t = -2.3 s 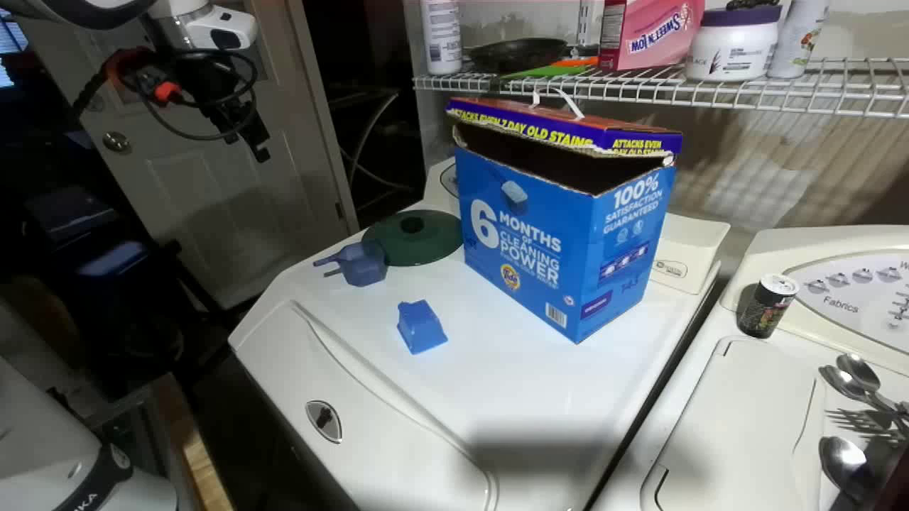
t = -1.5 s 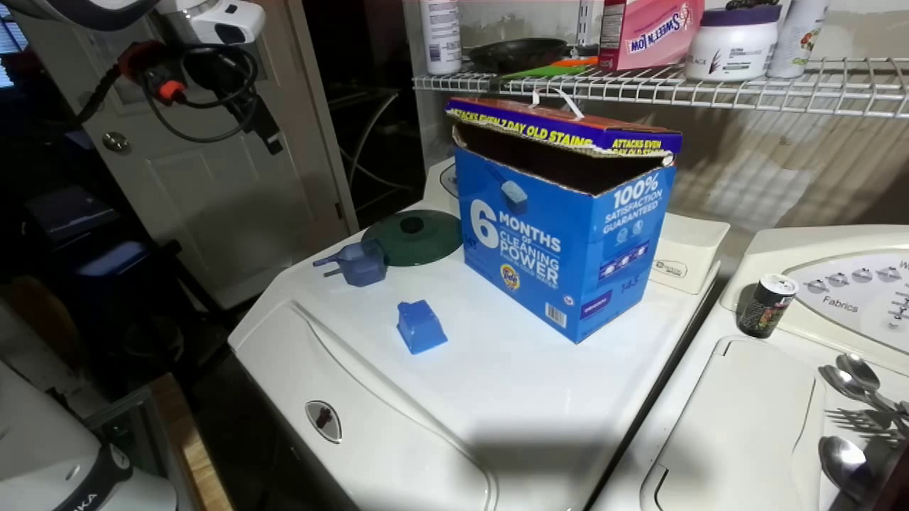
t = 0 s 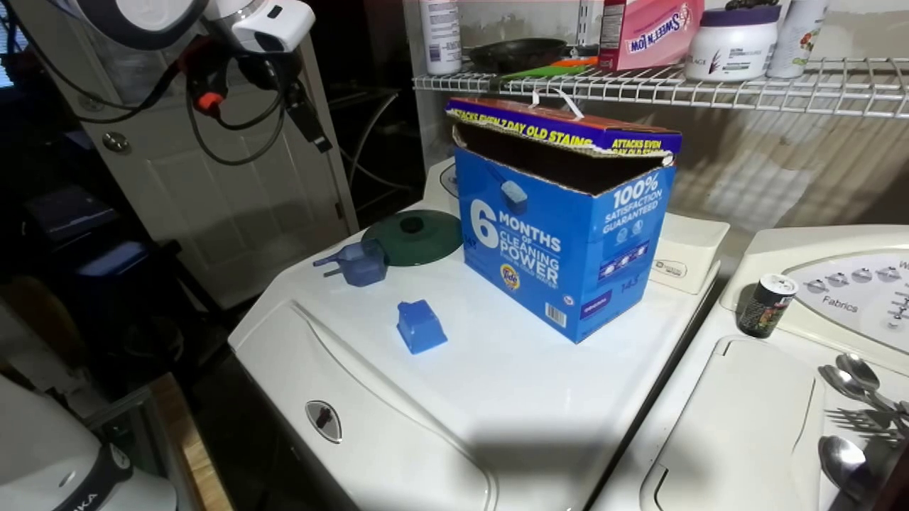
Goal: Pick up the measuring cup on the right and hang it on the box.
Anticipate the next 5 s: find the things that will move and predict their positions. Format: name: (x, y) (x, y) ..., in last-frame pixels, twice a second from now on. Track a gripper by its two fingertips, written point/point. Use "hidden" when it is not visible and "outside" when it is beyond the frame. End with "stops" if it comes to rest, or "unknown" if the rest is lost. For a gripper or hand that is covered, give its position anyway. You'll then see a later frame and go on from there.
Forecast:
gripper: (328, 148)/(315, 119) (327, 149)/(314, 119) (325, 169)/(319, 138) (289, 244)/(303, 216) (277, 292)/(310, 268) (281, 292)/(314, 268) (329, 307)/(354, 275) (334, 336)/(359, 303) (378, 327)/(397, 290) (380, 326)/(400, 289) (384, 328)/(410, 291)

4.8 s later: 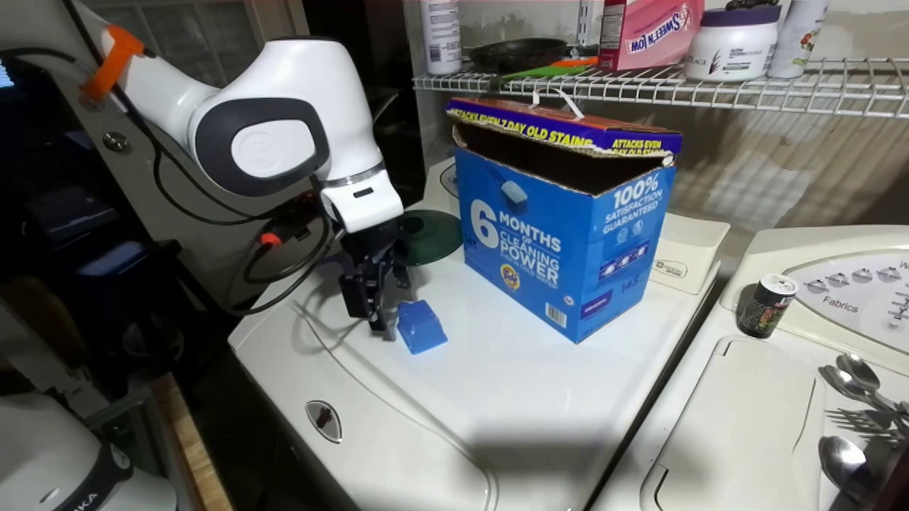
light blue measuring cup: (420, 326) (420, 326) (420, 326) (420, 326) (422, 327) (430, 329) (434, 331) (435, 333) (441, 337) stops
gripper: (381, 328)/(405, 290) (396, 327)/(422, 290) (398, 328)/(428, 293) (401, 328)/(430, 294) (402, 336)/(431, 303) (415, 337)/(436, 311) (426, 336)/(444, 310) (438, 342)/(451, 318) (447, 344)/(458, 320) (461, 350)/(470, 324) (453, 334)/(466, 296)

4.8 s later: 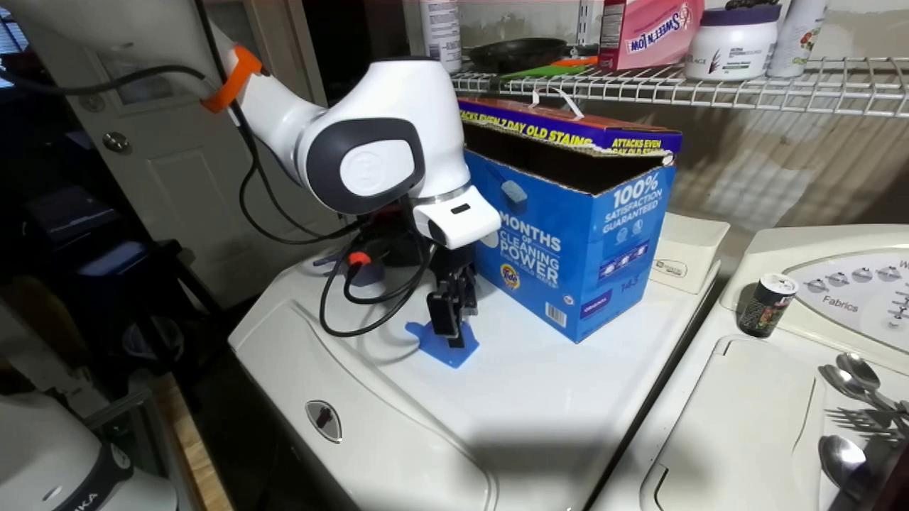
gripper: (459, 346)/(471, 310) (429, 316)/(445, 280) (397, 322)/(415, 288) (420, 325)/(429, 292) (428, 327)/(433, 295) (431, 331)/(435, 298) (427, 352)/(437, 314) (447, 359)/(454, 317) (464, 354)/(467, 311) (489, 338)/(484, 297) (474, 349)/(471, 309)

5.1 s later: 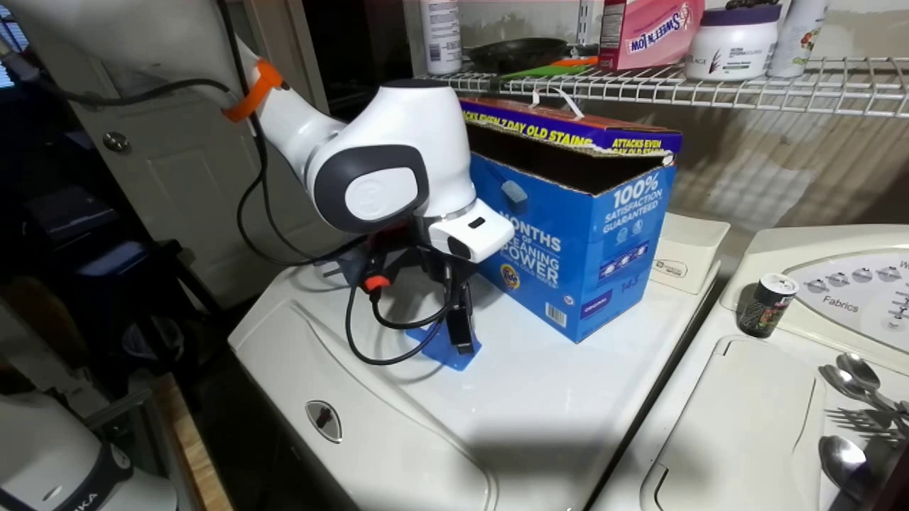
light blue measuring cup: (449, 342) (447, 344) (447, 347) (452, 346) (457, 343) (467, 343) (477, 343) (489, 349) (521, 338) (560, 320) (562, 313)
gripper: (467, 352)/(466, 312) (440, 360)/(449, 321) (436, 361)/(445, 329) (443, 353)/(448, 332) (452, 352)/(455, 331) (475, 352)/(473, 331) (475, 351)/(474, 331) (484, 353)/(480, 334) (540, 347)/(523, 332) (584, 309)/(554, 301) (563, 304)/(533, 299)

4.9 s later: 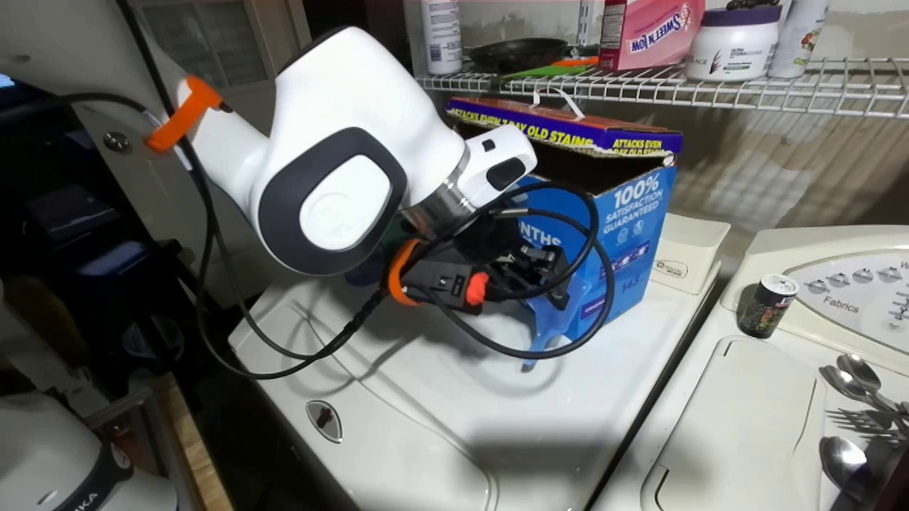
light blue measuring cup: (561, 312) (565, 314) (596, 295) (581, 275) (583, 258) (587, 242) (597, 229) (609, 220) (613, 217) (612, 216) (606, 214)
gripper: (561, 304)/(532, 299) (566, 305)/(535, 300) (596, 290)/(561, 287) (578, 267)/(546, 268) (583, 250)/(548, 254) (585, 227)/(549, 233) (597, 217)/(557, 224) (614, 202)/(571, 212) (614, 202)/(571, 211) (613, 201)/(570, 209) (606, 200)/(564, 209)

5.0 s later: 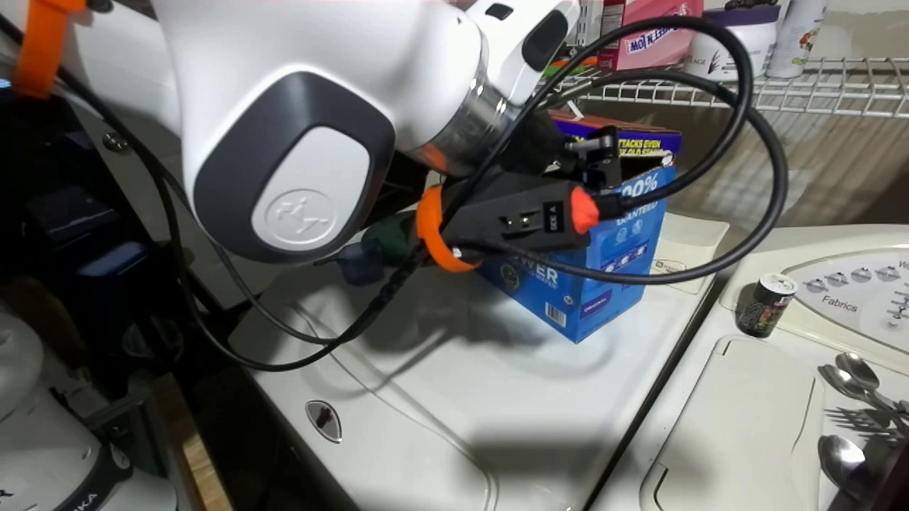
light blue measuring cup: (606, 214) (621, 214) (635, 213) (641, 212) (645, 212) (647, 211) (648, 208) (649, 203) stops
gripper: (606, 200)/(564, 209) (616, 204)/(572, 214) (627, 198)/(582, 206) (625, 198)/(580, 203) (625, 198)/(580, 202) (627, 198)/(582, 202) (629, 198)/(584, 201) (631, 198)/(586, 201) (631, 199)/(586, 202) (629, 199)/(575, 203) (644, 193)/(562, 200)

